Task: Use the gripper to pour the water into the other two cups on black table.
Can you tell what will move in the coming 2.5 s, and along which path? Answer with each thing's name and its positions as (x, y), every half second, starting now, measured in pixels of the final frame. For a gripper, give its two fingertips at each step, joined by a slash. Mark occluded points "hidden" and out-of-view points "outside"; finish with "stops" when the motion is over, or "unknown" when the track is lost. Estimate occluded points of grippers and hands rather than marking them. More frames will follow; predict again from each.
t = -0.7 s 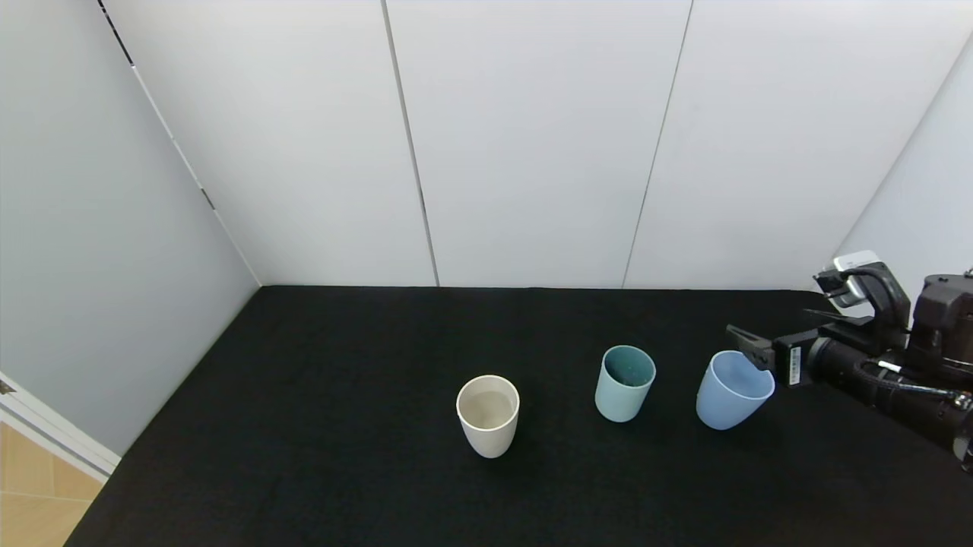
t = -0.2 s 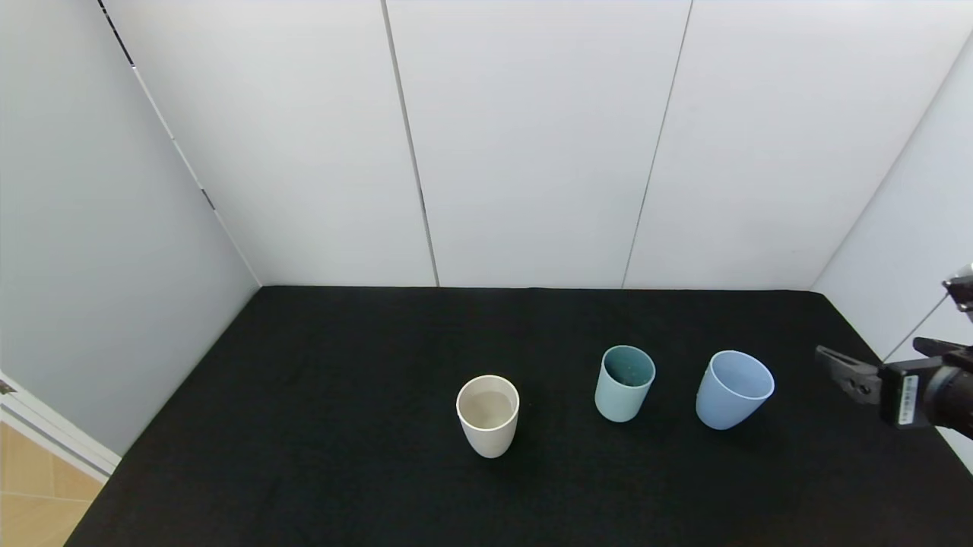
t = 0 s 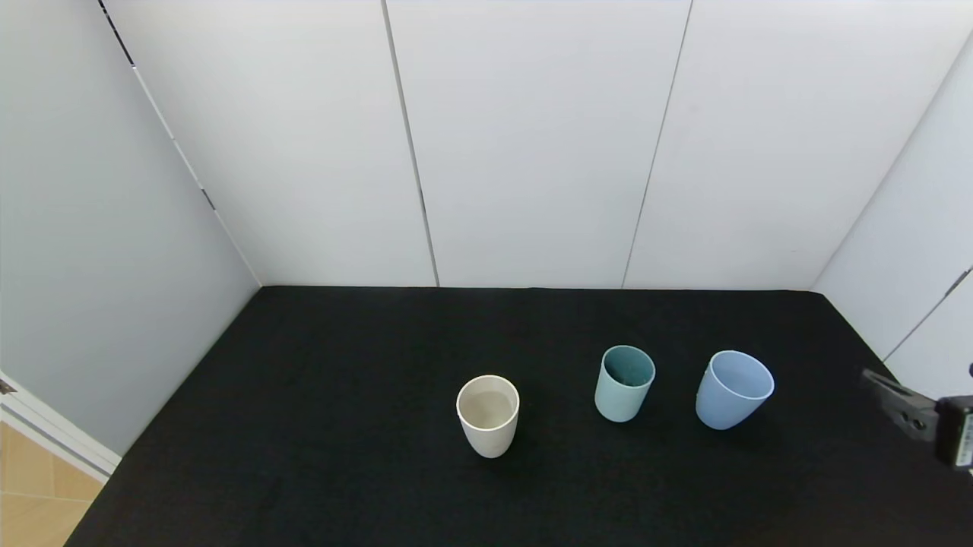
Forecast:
robot's right gripper: (869, 376)/outside outside outside outside outside outside

